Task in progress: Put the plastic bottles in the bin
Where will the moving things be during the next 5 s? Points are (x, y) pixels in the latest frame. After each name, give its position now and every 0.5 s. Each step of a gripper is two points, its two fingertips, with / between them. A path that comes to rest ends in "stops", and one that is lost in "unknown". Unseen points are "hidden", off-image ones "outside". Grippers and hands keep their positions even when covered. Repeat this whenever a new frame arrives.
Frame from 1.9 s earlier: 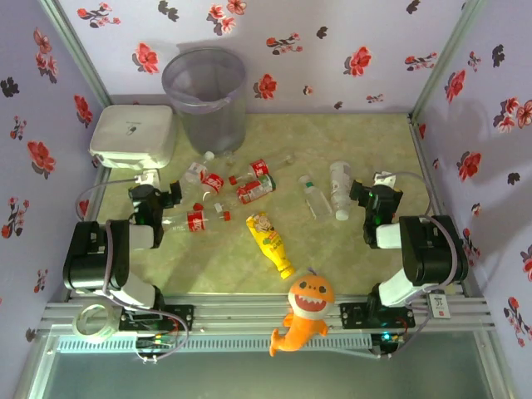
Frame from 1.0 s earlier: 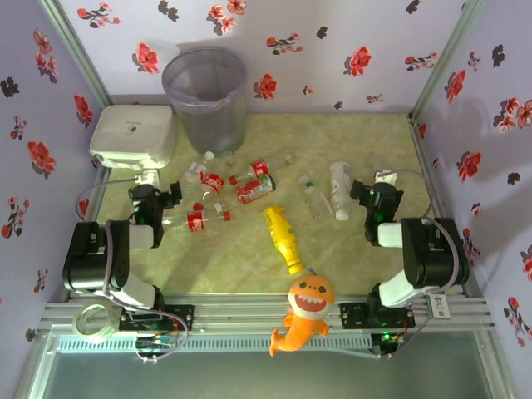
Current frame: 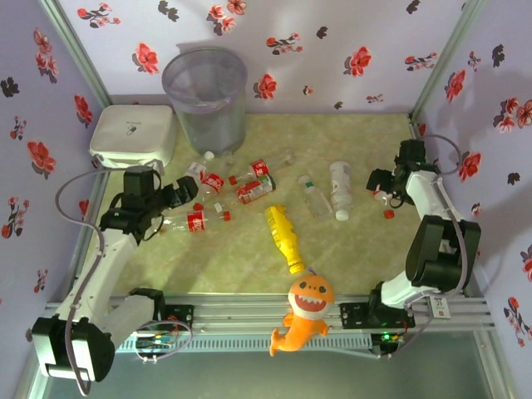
clear cola bottle with red label: (380, 183) (380, 181) (357, 177) (331, 173) (306, 172) (281, 173) (258, 174) (203, 85) (189, 62) (196, 77) (204, 91)
robot's left gripper: (166, 195)/(191, 184) (177, 196)/(200, 184) (180, 198)/(201, 186) (207, 187)/(226, 176) (255, 178)/(271, 171) (260, 175)/(270, 169) (255, 157)/(263, 154) (193, 72)/(200, 67) (173, 51)/(180, 45) (183, 62)/(192, 57) (194, 76)/(203, 74)
robot's right gripper: (375, 187)/(403, 196) (367, 194)/(388, 201) (369, 193)/(384, 198) (353, 174)/(369, 177) (282, 200)/(295, 199) (263, 207)/(275, 206) (263, 203)/(287, 198) (311, 194)/(339, 194) (320, 203)/(350, 203) stops

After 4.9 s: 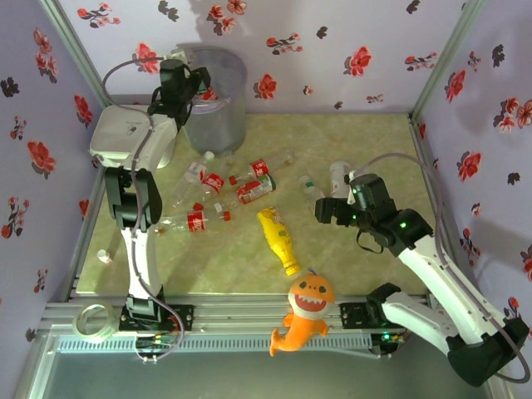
clear cola bottle with red label: (202, 86) (209, 104) (211, 109) stops
white-label bottle with white cap: (341, 190) (341, 190) (341, 190) (341, 188) (341, 187) (344, 187) (349, 175) (315, 178) (289, 185) (275, 190) (272, 184)
robot's left gripper: (193, 75)/(202, 72) (190, 78)/(209, 73) (187, 74)/(210, 68) (151, 83)/(180, 76) (181, 179)/(204, 171) (193, 208)/(214, 199) (207, 203)/(224, 192) (237, 187)/(254, 177) (266, 186)/(279, 178) (275, 184)/(281, 179) (270, 180)/(276, 174)
robot's right gripper: (321, 206)/(352, 206) (324, 204)/(355, 205) (348, 200)/(376, 206) (342, 197)/(362, 203) (336, 196)/(355, 201) (335, 202)/(353, 206) (338, 196)/(355, 200) (308, 197)/(324, 197) (275, 214)/(289, 212) (270, 212)/(283, 211) (281, 206)/(305, 203)

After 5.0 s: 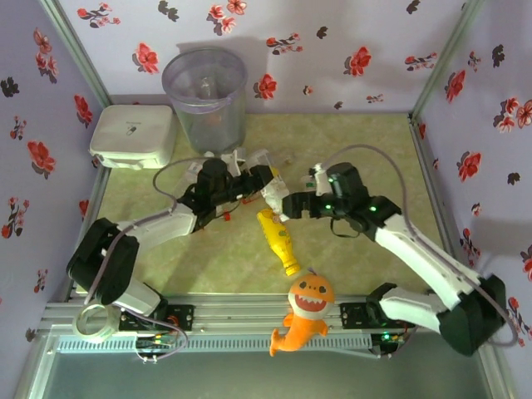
white-label bottle with white cap: (272, 184) (228, 95) (202, 52) (198, 61) (203, 83) (207, 99) (212, 116) (213, 119) stops
robot's left gripper: (269, 178)/(275, 172) (234, 83)/(242, 79) (186, 38)/(197, 30) (189, 60)/(202, 55) (192, 74)/(206, 71) (197, 80)/(212, 77) (195, 84)/(218, 78) (182, 63)/(209, 58) (168, 131)/(195, 124) (195, 209)/(214, 198) (208, 201)/(223, 188)
robot's right gripper: (284, 204)/(308, 201) (323, 203)/(350, 210) (332, 206)/(360, 213) (340, 210)/(369, 218) (340, 210)/(369, 219) (341, 210)/(370, 218) (341, 214)/(370, 221) (320, 209)/(350, 211) (305, 209)/(332, 208) (303, 216)/(326, 214) (306, 214)/(322, 213)

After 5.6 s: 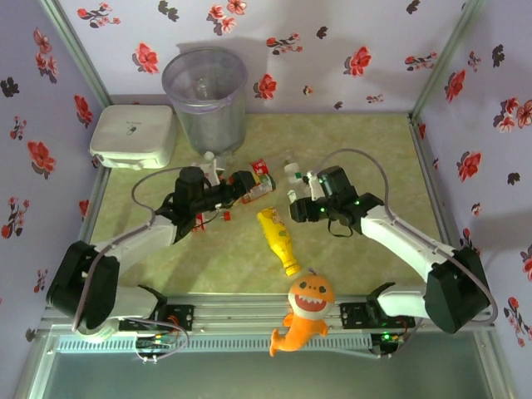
clear bottle with green neck band: (299, 191) (292, 194) (284, 197) (275, 180) (265, 149) (255, 119) (216, 85) (180, 59) (194, 72) (208, 85) (217, 96)
robot's left gripper: (247, 190)/(258, 179) (274, 195)/(283, 185) (279, 191)/(284, 185) (280, 191)/(284, 185) (280, 186)/(285, 180) (260, 129)/(264, 123) (187, 68)/(191, 60) (164, 53)/(170, 45) (190, 61)/(200, 57) (215, 88)/(226, 87) (209, 88)/(230, 87)
robot's right gripper: (293, 210)/(307, 207) (280, 218)/(292, 212) (279, 218)/(291, 212) (276, 220)/(297, 209) (299, 212)/(325, 203) (326, 206)/(354, 208) (331, 212)/(360, 216) (332, 216)/(362, 219) stops

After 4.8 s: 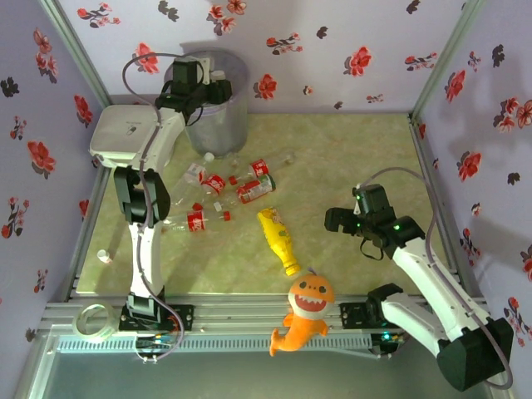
clear bottle with green neck band: (217, 93) (218, 104) (218, 118) (219, 125) stops
yellow bottle: (278, 240) (278, 240) (278, 240) (278, 240) (279, 240) (279, 237) (271, 228) (264, 211) (260, 210) stops
robot's left gripper: (213, 89)/(227, 88) (207, 84)/(230, 83) (191, 69)/(218, 67) (171, 133)/(199, 128) (190, 201)/(206, 188) (194, 196)/(207, 182) (207, 192)/(217, 177) (239, 195)/(248, 184) (254, 202)/(263, 192) (259, 198)/(263, 193) (257, 198)/(262, 193)
robot's right gripper: (332, 218)/(361, 221) (331, 218)/(361, 222) (301, 240)/(329, 233) (275, 252)/(299, 242) (274, 258)/(296, 251) (280, 256)/(294, 250) (269, 247)/(281, 242) (263, 231)/(273, 226) (257, 229)/(266, 224) (252, 230)/(270, 221) (255, 225)/(277, 214)

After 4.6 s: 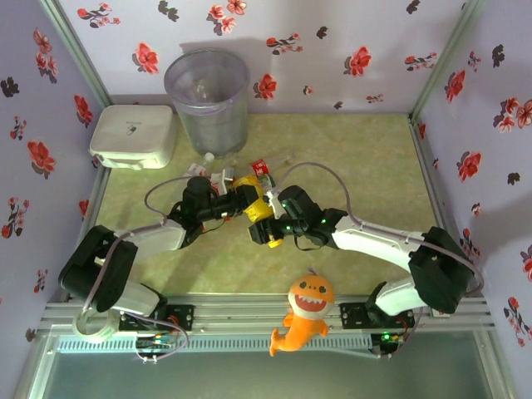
yellow bottle: (258, 209) (257, 207) (222, 116) (195, 53) (194, 58) (220, 76) (226, 89) (235, 114) stops
robot's left gripper: (259, 199)/(263, 193) (257, 198)/(262, 193) (243, 136)/(249, 131) (186, 40)/(192, 35) (183, 49)/(192, 43) (217, 72)/(229, 71) (222, 84)/(233, 85) (215, 83)/(240, 85) (216, 79)/(240, 81) (183, 64)/(212, 67) (167, 155)/(197, 156)
robot's right gripper: (252, 230)/(270, 221) (255, 225)/(277, 213) (286, 212)/(312, 205) (293, 218)/(320, 212) (298, 222)/(325, 217) (301, 224)/(328, 219) (303, 224)/(330, 219) (304, 224)/(331, 219) (305, 223)/(333, 219) (317, 221)/(346, 220) (323, 207)/(353, 209)

